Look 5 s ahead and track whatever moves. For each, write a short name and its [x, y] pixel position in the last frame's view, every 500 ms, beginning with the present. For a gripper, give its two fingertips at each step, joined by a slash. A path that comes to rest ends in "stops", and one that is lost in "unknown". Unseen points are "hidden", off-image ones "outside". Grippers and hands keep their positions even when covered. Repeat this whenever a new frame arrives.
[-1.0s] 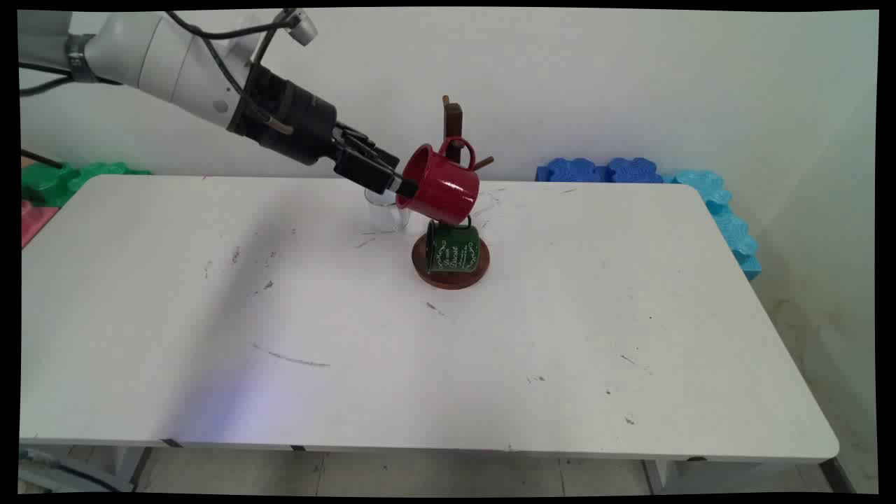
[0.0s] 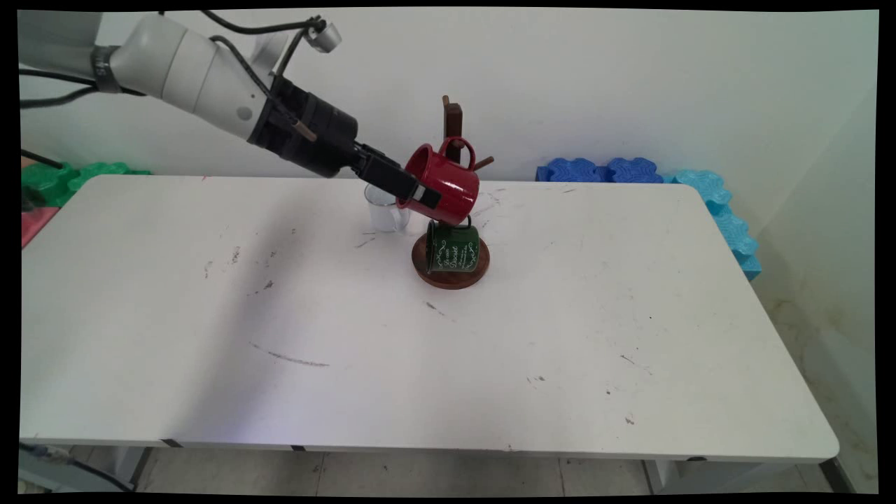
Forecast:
red mug: [440, 183] [440, 183] [441, 185] [449, 182] [456, 179] [456, 177] [455, 175] [459, 187] [463, 200] [457, 204] [442, 202]
black robot gripper: [438, 200]/[433, 189] [451, 197]/[444, 187] [454, 190]/[448, 185] [455, 185]/[450, 181] [456, 180]/[452, 178] [454, 178]/[450, 176] [452, 176]/[448, 175] [452, 182]/[448, 180] [451, 188]/[448, 184] [443, 193]/[440, 187] [427, 192]/[426, 188]

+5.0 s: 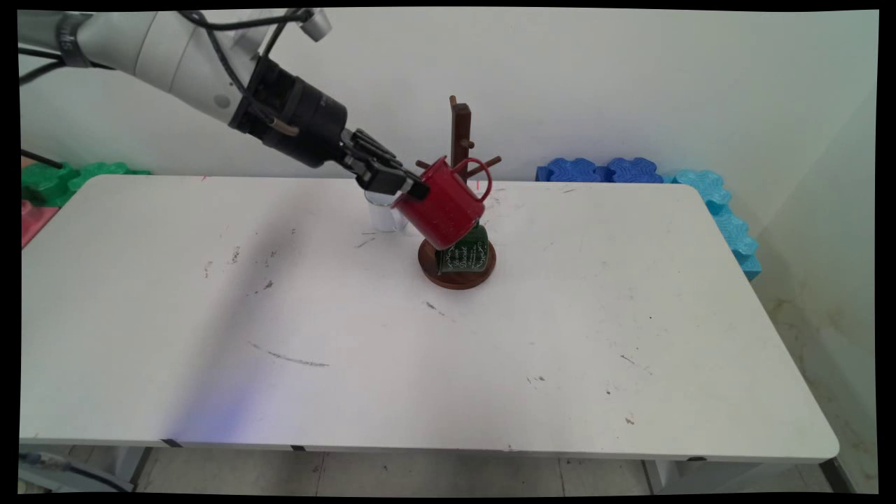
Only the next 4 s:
red mug: [442, 202] [413, 203] [384, 199] [356, 198] [341, 206] [336, 216] [338, 226] [340, 233] [338, 237]
black robot gripper: [427, 192]/[426, 188] [394, 197]/[394, 192] [366, 195]/[366, 189] [341, 199]/[341, 193] [326, 210]/[327, 204] [322, 221]/[324, 215] [324, 232]/[326, 225] [326, 242]/[327, 235] [321, 259]/[324, 225]

